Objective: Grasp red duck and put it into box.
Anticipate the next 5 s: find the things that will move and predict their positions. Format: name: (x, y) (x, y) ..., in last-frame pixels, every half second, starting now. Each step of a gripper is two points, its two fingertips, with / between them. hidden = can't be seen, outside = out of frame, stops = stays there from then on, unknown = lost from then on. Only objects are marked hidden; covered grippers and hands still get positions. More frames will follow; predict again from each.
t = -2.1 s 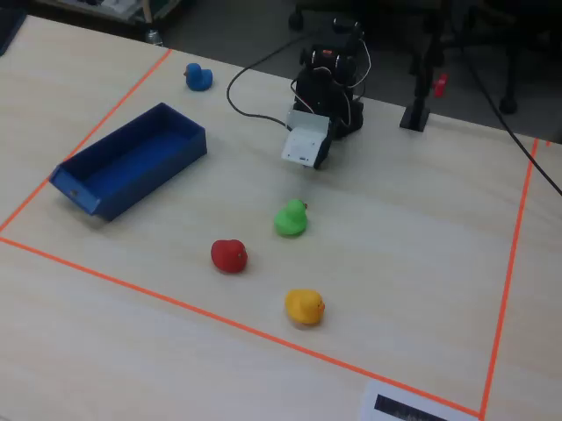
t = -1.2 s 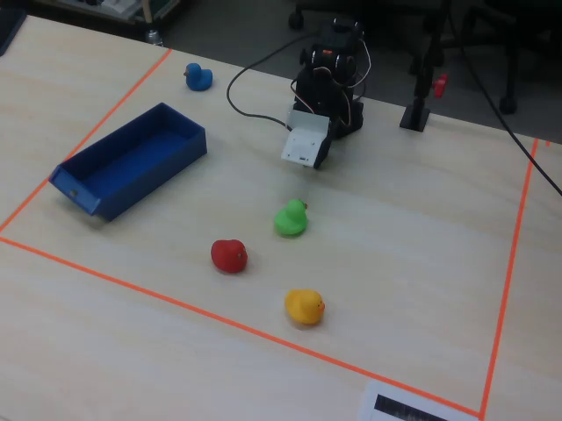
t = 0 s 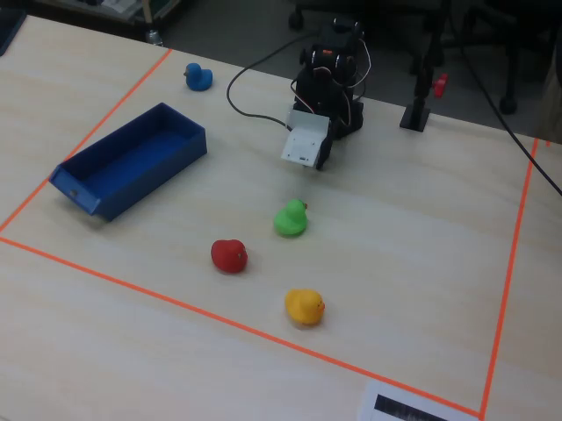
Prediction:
red duck: (229, 255) (229, 255) (229, 255) (229, 255) (229, 255) (229, 255) (229, 255) (229, 255) (228, 258) (224, 259) (209, 223)
gripper: (306, 169)/(313, 170) (306, 169)/(313, 170) (297, 178)/(297, 178) (262, 162)/(269, 165) (241, 190)/(263, 198) (234, 223)/(258, 231) (225, 229)/(259, 244) (221, 242)/(255, 259) (221, 254)/(254, 270) (217, 259)/(226, 264) (210, 240)/(217, 243)

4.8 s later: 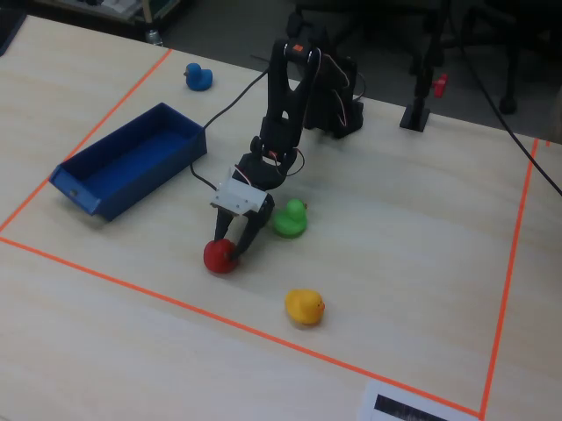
red duck: (221, 256) (189, 173) (147, 127) (113, 140) (118, 159) (122, 174) stops
gripper: (216, 257)/(222, 260) (205, 187)/(211, 190) (129, 106)/(131, 110) (100, 140)/(101, 144) (107, 163)/(110, 170) (93, 145)/(94, 157) (142, 123)/(144, 129) (291, 118)/(295, 120) (307, 145)/(307, 145) (305, 170)/(305, 170) (306, 170)/(306, 170)

